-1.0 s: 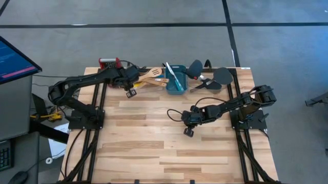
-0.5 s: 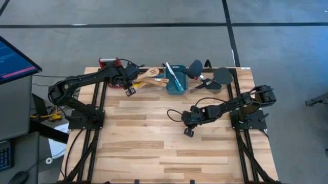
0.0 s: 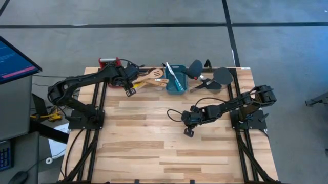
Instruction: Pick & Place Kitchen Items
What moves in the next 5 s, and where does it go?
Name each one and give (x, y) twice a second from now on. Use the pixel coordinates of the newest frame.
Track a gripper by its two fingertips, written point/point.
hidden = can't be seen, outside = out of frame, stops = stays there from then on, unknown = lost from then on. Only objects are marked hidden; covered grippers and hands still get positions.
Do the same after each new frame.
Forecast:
robot's left gripper: (127, 81)/(129, 84) (125, 75)/(127, 79) (132, 87)/(132, 88) (144, 101)/(144, 101) (146, 108)/(146, 108) (131, 107)/(131, 107) (120, 104)/(120, 104) stops
robot's right gripper: (184, 123)/(184, 123) (185, 123)/(185, 123) (181, 122)/(181, 122) (178, 110)/(178, 110) (184, 104)/(184, 104) (194, 101)/(194, 101) (203, 98)/(203, 98) (212, 95)/(212, 95) (222, 95)/(222, 95) (219, 95)/(219, 95) (207, 105)/(207, 105)

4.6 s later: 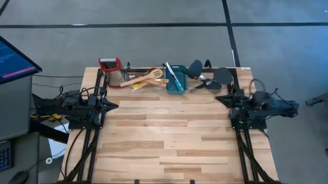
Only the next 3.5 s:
robot's left gripper: (119, 106)/(119, 106) (119, 106)/(119, 107) (122, 109)/(122, 110) (129, 114)/(129, 114) stops
robot's right gripper: (216, 97)/(216, 97) (206, 107)/(206, 107) (208, 118)/(208, 118) stops

